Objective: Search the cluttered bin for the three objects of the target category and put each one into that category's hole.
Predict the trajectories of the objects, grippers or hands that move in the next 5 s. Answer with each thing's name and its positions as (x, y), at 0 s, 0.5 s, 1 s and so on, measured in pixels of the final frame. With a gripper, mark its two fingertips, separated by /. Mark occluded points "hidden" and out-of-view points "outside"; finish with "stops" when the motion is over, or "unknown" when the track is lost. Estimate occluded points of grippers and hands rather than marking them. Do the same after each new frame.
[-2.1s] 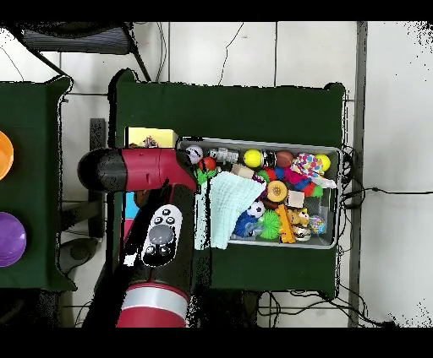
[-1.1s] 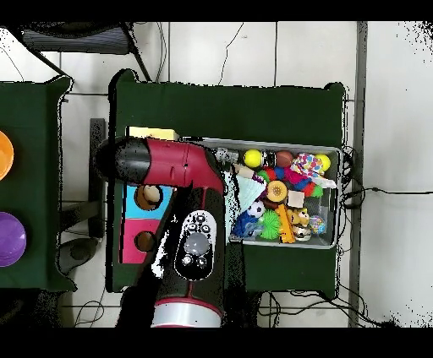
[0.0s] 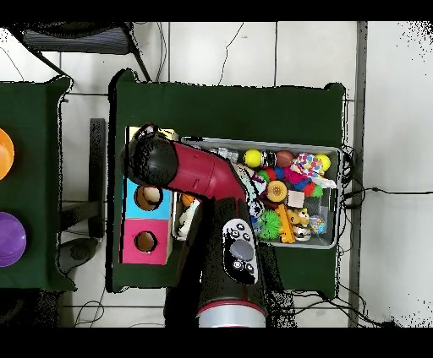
gripper: (159, 139)/(159, 139) (151, 144)/(151, 144) (146, 152)/(146, 152) (147, 156)/(147, 156) (150, 147)/(150, 147) (153, 153)/(153, 153) (152, 156)/(152, 156) (158, 153)/(158, 153) (160, 152)/(160, 152) (166, 161)/(166, 161) (204, 167)/(204, 167)

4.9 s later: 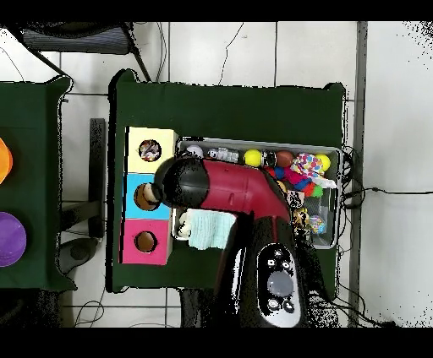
orange bowl: (1, 161) (1, 161) (1, 161) (1, 161) (1, 161) (1, 161) (1, 161) (1, 161) (1, 158) (1, 154) (0, 148)
gripper: (196, 166)/(196, 166) (245, 172)/(245, 172) (294, 168)/(304, 179) (308, 154)/(317, 164) (285, 137)/(293, 147) (273, 129)/(282, 138) (276, 122)/(287, 130) (282, 126)/(293, 134) (284, 136)/(295, 143) (289, 138)/(299, 145) (297, 146)/(309, 153)

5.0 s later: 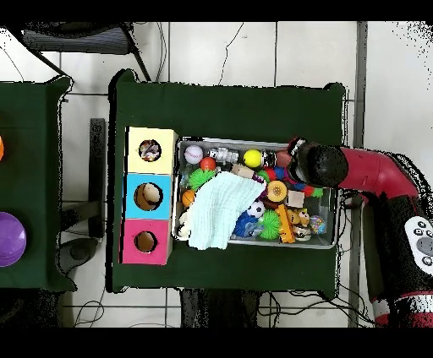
colorful polka-dot cloth: hidden (311, 169) (311, 169) hidden (311, 169) (313, 169) (315, 172) (315, 171) (304, 163) (279, 154) (230, 151)
gripper: (297, 146)/(309, 153) (303, 163)/(315, 170) (301, 159)/(312, 166) (299, 159)/(309, 165) (305, 164)/(316, 171) (314, 168)/(314, 168) (315, 175)/(315, 175) (314, 176)/(314, 176) (301, 164)/(301, 164) (272, 158)/(272, 158) (223, 156)/(223, 156)

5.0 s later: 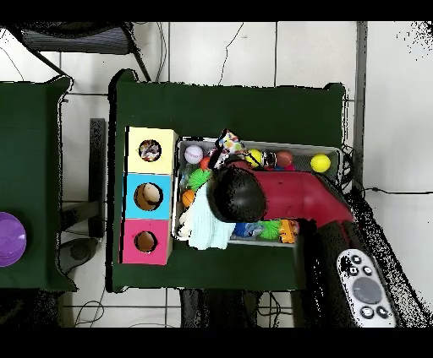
colorful polka-dot cloth: (234, 151) (195, 152) (185, 160) (174, 172) (152, 188) (160, 169) (165, 150) (164, 139) (161, 138) (158, 141) (150, 146)
gripper: (233, 156)/(233, 156) (191, 158)/(191, 158) (180, 165)/(180, 165) (167, 176)/(167, 176) (148, 191)/(148, 191) (154, 171)/(154, 171) (160, 151)/(160, 151) (157, 143)/(157, 143) (156, 143)/(156, 143) (154, 146)/(154, 146) (145, 153)/(145, 153)

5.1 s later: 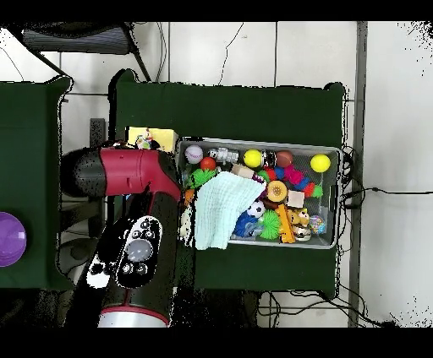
gripper: (144, 153)/(144, 153) (134, 149)/(146, 157) (134, 149)/(146, 157) (131, 145)/(144, 154) (128, 141)/(142, 150) (138, 143)/(140, 144) (141, 144)/(141, 144) (142, 143)/(142, 143) (145, 143)/(145, 143) stops

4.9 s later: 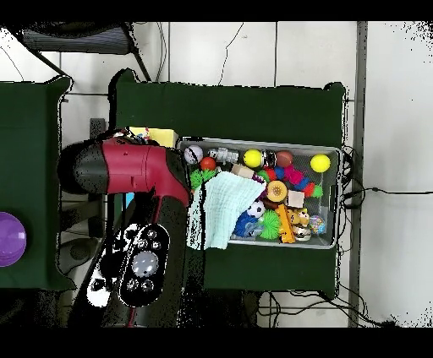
gripper: (146, 142)/(146, 142) (147, 143)/(147, 143) (150, 146)/(150, 146) (155, 147)/(155, 147) (155, 142)/(155, 142) (155, 140)/(155, 140) (154, 138)/(154, 138) (152, 134)/(152, 134) (150, 131)/(150, 131) (150, 134)/(150, 134) (154, 152)/(154, 152)

